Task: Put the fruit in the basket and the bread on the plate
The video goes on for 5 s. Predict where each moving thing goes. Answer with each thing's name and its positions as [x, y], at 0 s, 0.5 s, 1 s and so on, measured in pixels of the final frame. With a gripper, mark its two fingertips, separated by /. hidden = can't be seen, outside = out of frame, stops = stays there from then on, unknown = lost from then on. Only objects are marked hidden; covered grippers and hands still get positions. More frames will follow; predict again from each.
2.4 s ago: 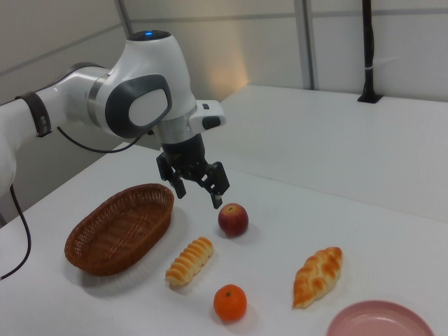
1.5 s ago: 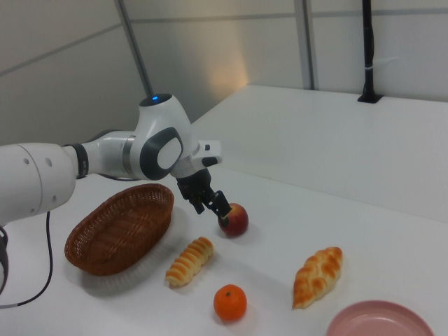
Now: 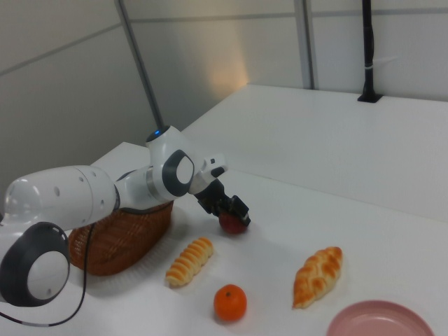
red apple: [233, 220] [218, 197] [182, 206] [146, 214] [118, 221] hidden hidden hidden hidden hidden hidden
braided bread: [318, 276] [318, 276] [318, 276] [318, 276] [318, 276] [318, 276] [320, 275] [331, 266] [342, 258] [365, 282] [391, 322]
gripper: [246, 223]/[226, 221] [229, 203]/[210, 199] [159, 198]/[140, 195] [136, 205]/[117, 201] [190, 192]/[170, 185] [283, 232]/[253, 222] [333, 276]/[301, 263] [328, 283]/[297, 272] [331, 275]/[315, 266] [374, 271]/[367, 266] [389, 334]/[381, 328]

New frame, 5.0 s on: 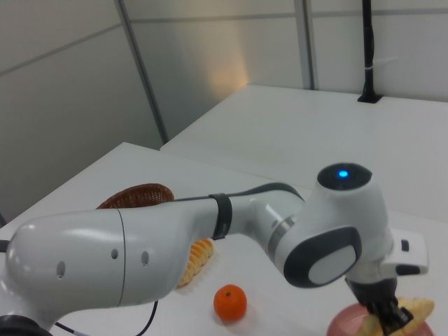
braided bread: [392, 321] [385, 324] [379, 326] stops
orange: [230, 302] [230, 302] [230, 302] [230, 302] [230, 302] [230, 302] [231, 303] [221, 285] [197, 242] [167, 226] [134, 224]
gripper: [389, 331]/[382, 325] outside [402, 330]/[362, 301] [287, 256]/[254, 241] [231, 259]/[203, 246] [237, 286]/[210, 274] [248, 306]/[220, 295] [250, 315]/[224, 304] [234, 270]/[214, 260] [158, 223]/[141, 215] [133, 229]/[115, 220]

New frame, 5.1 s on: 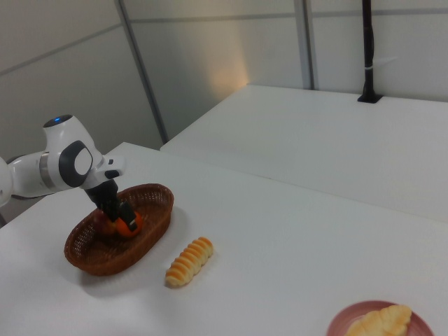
orange: [129, 223] [125, 228] [120, 232] [118, 234] hidden hidden hidden hidden hidden hidden [118, 234]
ridged bread roll: [190, 262] [190, 262] [190, 262] [194, 261] [261, 270] [328, 279] [374, 296] [384, 315] [386, 322] [388, 324] [390, 324]
gripper: [133, 228]/[115, 219] [164, 228]/[144, 220] [186, 265]/[164, 257] [202, 282]/[180, 274] [217, 262]/[207, 256] [302, 278]/[295, 270] [381, 323]/[372, 311] [377, 333]/[369, 321] outside/[364, 321] [372, 326]/[343, 298] [334, 287]/[301, 259]

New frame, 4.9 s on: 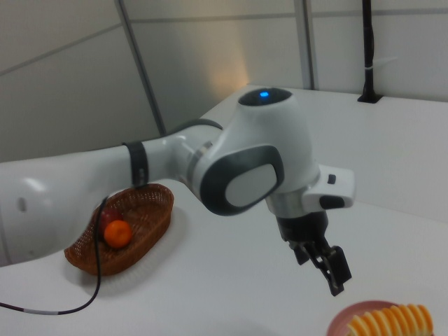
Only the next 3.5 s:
gripper: [337, 291]/[306, 263] [268, 252]/[237, 233] [230, 234]/[197, 222] [226, 232]/[192, 221] [226, 227]/[192, 217] [228, 230]/[194, 219] stops

